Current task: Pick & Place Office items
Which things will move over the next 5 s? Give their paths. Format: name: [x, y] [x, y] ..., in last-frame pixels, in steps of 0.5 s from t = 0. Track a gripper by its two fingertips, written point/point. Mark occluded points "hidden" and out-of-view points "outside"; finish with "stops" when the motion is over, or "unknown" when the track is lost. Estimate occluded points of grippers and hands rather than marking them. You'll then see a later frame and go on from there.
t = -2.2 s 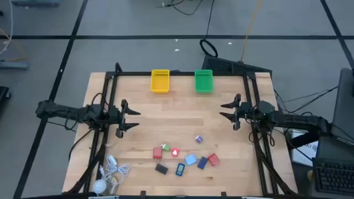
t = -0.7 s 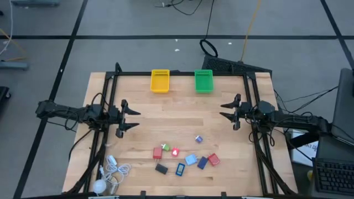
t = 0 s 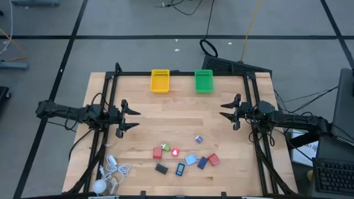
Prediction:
robot's right gripper: [219, 114]/[219, 108] [219, 114]/[219, 108] [219, 114]/[219, 108] [219, 114]/[219, 108] [219, 114]/[219, 108] [220, 110]/[220, 106] [231, 139]/[223, 128] [209, 164]/[206, 150] [214, 166]/[217, 154] [212, 157]/[216, 147] [216, 147]/[220, 139]

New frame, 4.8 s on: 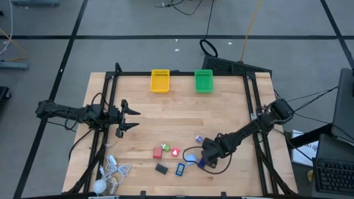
dark red charger: hidden [215, 150] [212, 114] [207, 82] [202, 71] [201, 72] [202, 74] [201, 77] stops
robot's right gripper: [214, 151]/[218, 141] [215, 143]/[218, 137] [208, 113]/[213, 107] [203, 79]/[208, 75] [196, 68]/[202, 65] [196, 71]/[202, 68] [198, 73]/[204, 71] [194, 75]/[200, 71] [190, 92]/[194, 84] [196, 139]/[197, 129] [197, 144]/[201, 136]

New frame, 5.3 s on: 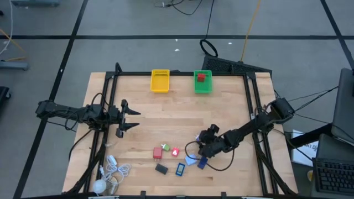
small purple plug: [199, 139] hidden hidden hidden hidden hidden hidden hidden [202, 89] stops
robot's right gripper: [196, 141]/[200, 133] [195, 141]/[198, 135] [193, 124]/[194, 120] [196, 93]/[198, 90] [198, 81]/[201, 78] [196, 81]/[198, 79] [196, 80]/[200, 78] [195, 79]/[200, 75] [194, 87]/[197, 81] [202, 96]/[204, 90] [202, 126]/[201, 120]

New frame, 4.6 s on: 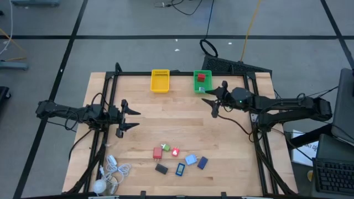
dark blue eraser: [202, 163] [202, 163] [202, 163] [202, 163] [202, 163] [202, 163] [202, 163] [202, 154] [201, 133] [200, 112] [195, 101]
robot's left gripper: [141, 114]/[140, 124] [141, 114]/[140, 124] [141, 114]/[140, 124] [141, 114]/[140, 124] [141, 114]/[140, 124] [141, 114]/[140, 124] [141, 114]/[140, 124] [141, 114]/[140, 124] [141, 114]/[140, 124] [140, 113]/[139, 123] [141, 99]/[143, 106]
robot's right gripper: [202, 98]/[205, 91] [203, 134]/[201, 128] [211, 131]/[209, 125] [211, 127]/[209, 121] [209, 140]/[206, 132] [207, 160]/[202, 149] [206, 166]/[199, 157] [203, 162]/[199, 156] [205, 145]/[203, 140] [201, 114]/[202, 108] [196, 103]/[197, 98]

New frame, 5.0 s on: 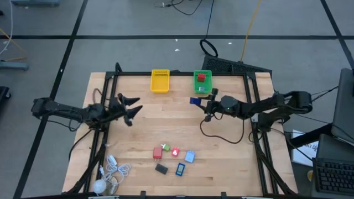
dark blue eraser: [195, 101] [188, 104] [186, 105] [186, 105] [186, 104] [177, 97] [164, 87] [157, 79] [155, 76] [156, 79] [160, 82]
robot's left gripper: [141, 99]/[143, 106] [156, 99]/[160, 105] [179, 101]/[183, 107] [182, 100]/[186, 107] [183, 101]/[185, 105] [184, 99]/[184, 101] [165, 85]/[167, 86] [153, 76]/[154, 77] [154, 76]/[156, 77] [155, 77]/[157, 77] [152, 75]/[157, 76]
robot's right gripper: [196, 103]/[197, 98] [189, 105]/[190, 100] [187, 106]/[188, 101] [187, 106]/[188, 101] [186, 107]/[188, 101] [186, 106]/[188, 100] [195, 106]/[197, 100] [206, 103]/[208, 97] stops

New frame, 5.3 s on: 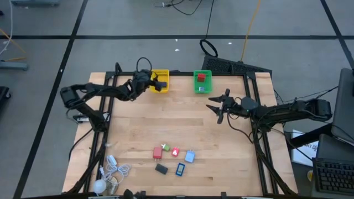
light blue charger: [190, 156] [190, 156] [190, 156] [189, 155] [188, 145] [188, 141] [187, 140] [186, 139] [183, 138] stops
robot's left gripper: [154, 73]/[159, 76] [165, 97]/[168, 103] [167, 102]/[170, 110] [168, 101]/[171, 109] stops
robot's right gripper: [206, 104]/[208, 98] [198, 125]/[198, 117] [192, 152]/[190, 138] [190, 160]/[186, 148] [187, 143]/[187, 130] [190, 148]/[185, 136] [191, 142]/[187, 134] [190, 140]/[188, 135] [188, 138]/[185, 129] [182, 143]/[178, 133] [184, 143]/[181, 137]

